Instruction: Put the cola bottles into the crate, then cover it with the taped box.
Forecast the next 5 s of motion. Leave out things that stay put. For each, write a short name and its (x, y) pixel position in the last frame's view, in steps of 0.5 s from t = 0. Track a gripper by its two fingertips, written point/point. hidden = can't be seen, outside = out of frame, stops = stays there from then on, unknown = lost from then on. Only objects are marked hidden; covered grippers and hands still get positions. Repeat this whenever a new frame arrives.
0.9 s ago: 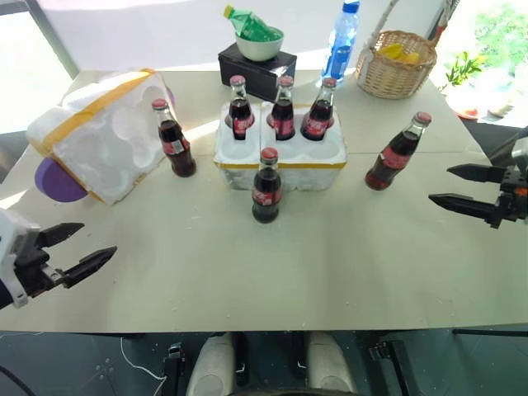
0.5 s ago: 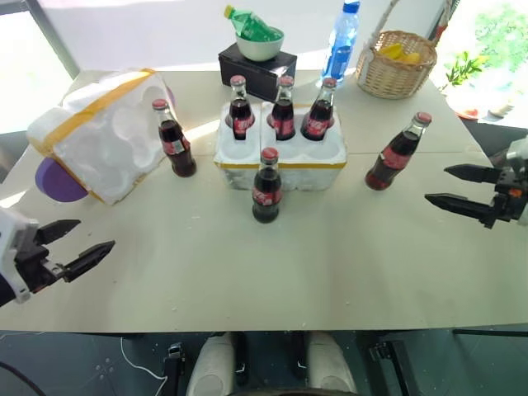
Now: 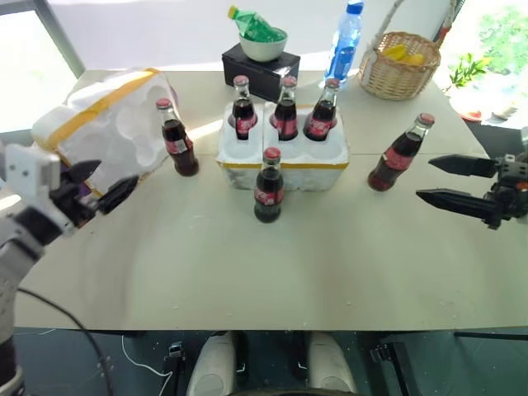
glass cola bottle: (176, 142) (176, 142) (175, 145) (197, 93) (226, 81) (232, 115) (235, 136) stops
glass cola bottle: (266, 188) (266, 188) (266, 188) (266, 188) (266, 188) (266, 188) (266, 188) (267, 187) (276, 164) (294, 106) (285, 139)
left gripper: (101, 162)/(139, 177) (158, 138)/(186, 152) (169, 134)/(195, 146) (205, 79)/(227, 90) (232, 62)/(252, 77) (220, 76)/(242, 100) (197, 125)/(211, 161) (204, 160)/(220, 196) (204, 148)/(221, 183) (200, 130)/(221, 162) (200, 124)/(223, 158)
right gripper: (428, 162)/(415, 192) (371, 168)/(368, 215) (364, 152)/(353, 193) (365, 145)/(348, 181) (361, 150)/(340, 182) (339, 160)/(317, 187) (305, 173)/(282, 196) (274, 180)/(251, 199) (267, 164)/(248, 176) (286, 105)/(266, 118) (290, 128)/(271, 142)

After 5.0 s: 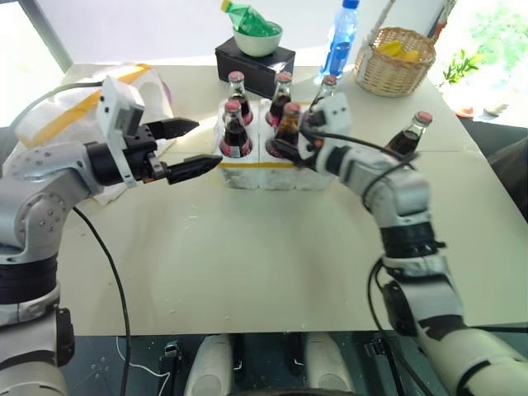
glass cola bottle: (396, 154) (396, 154) (396, 154) (374, 113) (345, 106) (318, 136) (318, 136) (327, 139) (327, 139) (327, 139) hidden
white foam box with yellow tape: (102, 135) (102, 135) (102, 135) (102, 135) (102, 135) (102, 135) (102, 135) (102, 135) (107, 129) (120, 94) (184, 99)
left gripper: (200, 124)/(223, 158) (220, 124)/(238, 158) (229, 120)/(248, 156) (222, 121)/(242, 156) (214, 121)/(235, 157) (187, 123)/(210, 158) (16, 178)/(44, 181) (39, 148)/(64, 174) (63, 163)/(76, 177) (71, 139)/(83, 148) (124, 118)/(128, 141)
right gripper: (290, 128)/(271, 142) (384, 178)/(346, 187) (401, 142)/(373, 153) (379, 103)/(354, 115) (343, 102)/(323, 114) (323, 122)/(301, 135) (389, 85)/(375, 115) (356, 125)/(352, 169) (367, 120)/(356, 163) (380, 133)/(365, 171) (389, 130)/(372, 165)

